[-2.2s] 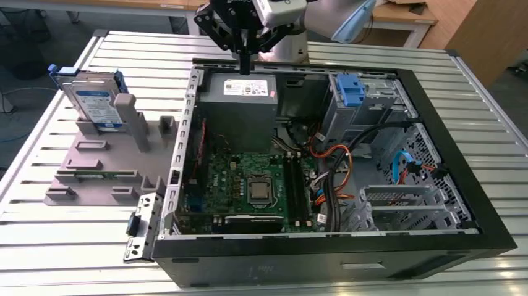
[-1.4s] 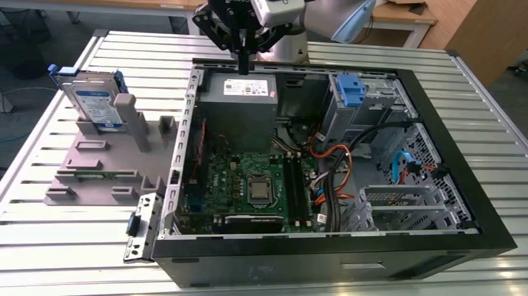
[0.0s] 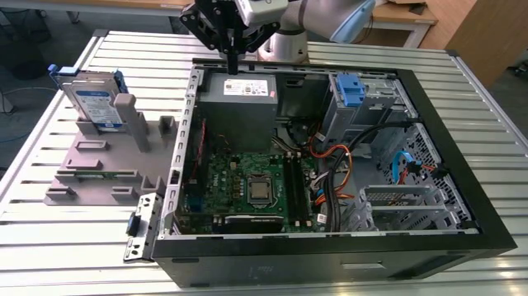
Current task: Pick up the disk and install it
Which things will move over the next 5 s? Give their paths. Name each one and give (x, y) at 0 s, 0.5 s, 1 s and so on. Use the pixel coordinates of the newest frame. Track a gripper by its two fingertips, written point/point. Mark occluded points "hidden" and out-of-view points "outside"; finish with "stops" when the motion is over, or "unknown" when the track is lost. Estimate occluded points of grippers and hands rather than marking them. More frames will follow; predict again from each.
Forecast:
black robot gripper: (230, 74)/(235, 74) (224, 74)/(229, 74) (218, 74)/(223, 74) (216, 74)/(221, 74) (215, 74)/(220, 74) (215, 74)/(220, 74) (214, 74)/(219, 74) stops

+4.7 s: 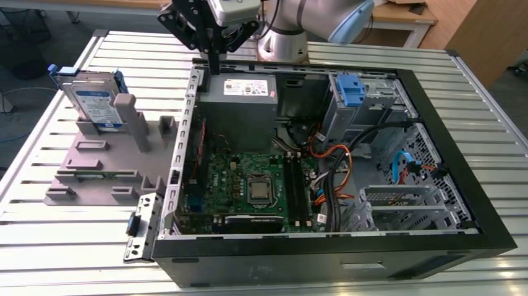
black robot gripper: (212, 74)/(217, 74) (209, 74)/(214, 74) (206, 74)/(211, 74) (203, 74)/(208, 74) (200, 74)/(205, 74) (198, 74)/(203, 74) (197, 74)/(202, 74) stops

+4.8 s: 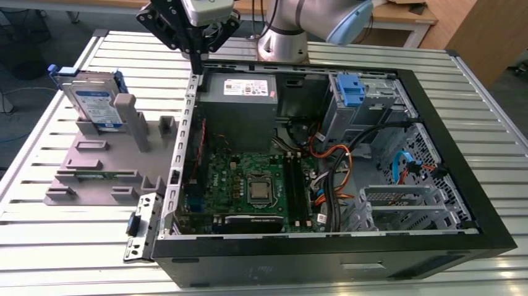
black robot gripper: (195, 74)/(200, 74) (191, 74)/(196, 74) (188, 75)/(192, 75) (184, 75)/(189, 75) (184, 75)/(189, 75) (183, 75)/(188, 75) (182, 75)/(186, 75) (181, 75)/(186, 75) (181, 75)/(186, 75) (178, 75)/(183, 75) (174, 76)/(179, 76)

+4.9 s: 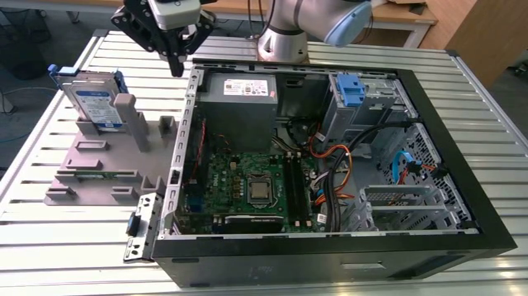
black robot gripper: (175, 76)/(180, 76) (169, 77)/(174, 77) (163, 77)/(168, 77) (158, 75)/(163, 75) (152, 73)/(157, 73) (146, 70)/(151, 70) (137, 67)/(142, 67) (130, 66)/(135, 66) (122, 65)/(127, 65) (114, 65)/(119, 65) (106, 66)/(111, 66)

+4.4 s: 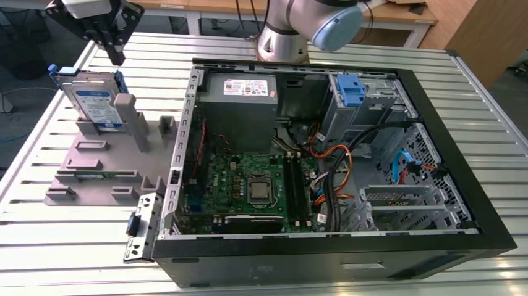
black robot gripper: (116, 65)/(120, 65) (108, 66)/(113, 66) (100, 66)/(105, 66) (93, 67)/(98, 67) (90, 67)/(95, 67) (86, 67)/(91, 67) (83, 67)/(88, 67) (83, 67)/(88, 67) (83, 68)/(88, 68) stops

